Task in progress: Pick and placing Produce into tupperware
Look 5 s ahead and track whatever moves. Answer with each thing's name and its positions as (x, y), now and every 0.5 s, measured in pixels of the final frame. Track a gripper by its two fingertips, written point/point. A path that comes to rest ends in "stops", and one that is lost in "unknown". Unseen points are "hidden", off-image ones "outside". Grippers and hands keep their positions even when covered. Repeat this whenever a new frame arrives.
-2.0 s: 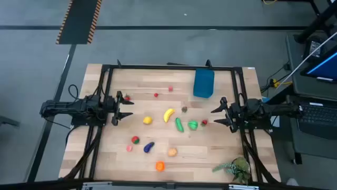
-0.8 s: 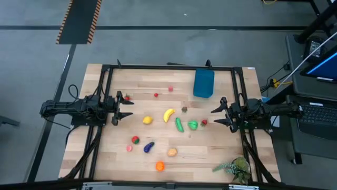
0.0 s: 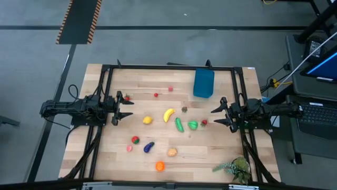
robot's left gripper: (134, 104)/(133, 113) (134, 104)/(133, 113) (134, 105)/(133, 113) (134, 104)/(133, 113) (134, 104)/(133, 113) (134, 104)/(133, 113) (133, 101)/(133, 110) (136, 98)/(137, 107) (148, 103)/(147, 112) (156, 107)/(155, 116) (156, 107)/(155, 116)
robot's right gripper: (214, 121)/(211, 113) (214, 121)/(211, 113) (214, 121)/(211, 113) (214, 121)/(211, 113) (214, 121)/(211, 113) (214, 120)/(211, 111) (213, 115)/(212, 107) (211, 112)/(211, 103) (206, 113)/(206, 105) (205, 117)/(205, 108) (205, 124)/(203, 116)

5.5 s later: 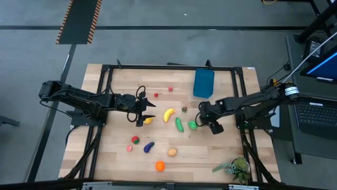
robot's left gripper: (156, 107)/(155, 116) (156, 107)/(155, 116) (156, 107)/(155, 116) (156, 107)/(155, 116) (156, 107)/(155, 116) (156, 107)/(155, 116) (156, 107)/(155, 116) (156, 101)/(156, 110) (157, 98)/(157, 106) (157, 95)/(155, 104) (156, 90)/(155, 99)
robot's right gripper: (206, 126)/(203, 118) (207, 126)/(203, 119) (204, 127)/(202, 120) (204, 126)/(202, 121) (204, 125)/(203, 121) (201, 122)/(201, 117) (207, 108)/(208, 103) (206, 104)/(207, 99) (207, 109)/(208, 104) (207, 110)/(207, 105) (208, 97)/(210, 92)

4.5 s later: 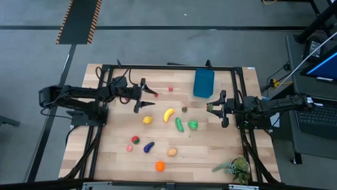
red toy strawberry: (210, 107) (211, 97) (213, 91) (211, 86) (208, 82) hidden hidden hidden hidden hidden (206, 80)
robot's left gripper: (157, 95)/(155, 104) (156, 90)/(155, 99) (157, 90)/(156, 99) (156, 91)/(155, 100) (156, 91)/(155, 100) (156, 88)/(156, 97) (156, 88)/(155, 97) (156, 88)/(155, 97) (155, 89)/(155, 97) (154, 85)/(155, 93) (153, 85)/(153, 94)
robot's right gripper: (207, 110)/(207, 105) (208, 97)/(210, 92) (209, 92)/(212, 88) (208, 87)/(210, 83) (205, 84)/(207, 80) (205, 79)/(207, 76) (205, 78)/(207, 75) (206, 78)/(208, 75) (205, 77)/(208, 74) (204, 71)/(207, 68) (203, 84)/(205, 79)

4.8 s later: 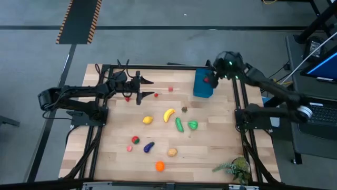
robot's left gripper: (154, 84)/(155, 92) (151, 88)/(150, 97) (150, 95)/(149, 103) (149, 90)/(150, 98) (142, 86)/(146, 91) (125, 90)/(132, 93) (121, 93)/(129, 95) (122, 96)/(129, 98) (124, 98)/(131, 100) stops
robot's right gripper: (205, 74)/(208, 70) (202, 93)/(203, 87) (202, 95)/(203, 89) (203, 97)/(203, 92) stops

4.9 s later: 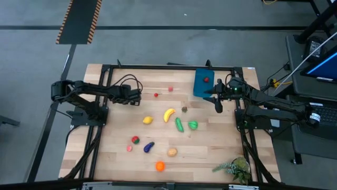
red toy strawberry: hidden hidden hidden hidden hidden (142, 92) (145, 97) (150, 100) (155, 101) (168, 101) (177, 101)
robot's left gripper: (124, 99)/(132, 100) (125, 98)/(133, 100) (126, 98)/(132, 99) (128, 99)/(131, 100) (137, 93)/(139, 95) (142, 92)/(144, 95) (148, 99)/(149, 102) (152, 99)/(152, 103) (157, 100)/(158, 104) (169, 100)/(169, 104) (181, 101)/(181, 105)
robot's right gripper: (203, 98)/(204, 93) (203, 98)/(204, 93) (203, 98)/(204, 93) (203, 98)/(204, 93) (203, 98)/(204, 93) (203, 98)/(204, 93) (203, 100)/(203, 94) (202, 100)/(201, 94) (195, 100)/(194, 94) (191, 101)/(190, 95) (187, 102)/(186, 96)

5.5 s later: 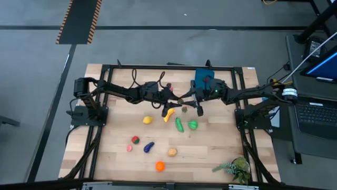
red toy strawberry: (180, 101) (180, 102) (180, 102) (180, 102) (183, 101) (189, 96) (199, 85) (204, 81) (205, 81) hidden hidden
robot's left gripper: (182, 101)/(182, 105) (182, 102)/(182, 105) (182, 102)/(182, 106) (182, 100)/(182, 107) (181, 100)/(180, 106) (169, 96)/(169, 103) (160, 93)/(161, 99) stops
robot's right gripper: (180, 104)/(179, 99) (180, 104)/(179, 101) (179, 103)/(179, 102) (179, 103)/(179, 103) (182, 102)/(182, 102) (188, 94)/(188, 94) (199, 80)/(199, 80) (204, 76)/(204, 76) (204, 80)/(204, 80) (200, 75)/(200, 75) (199, 74)/(199, 74)

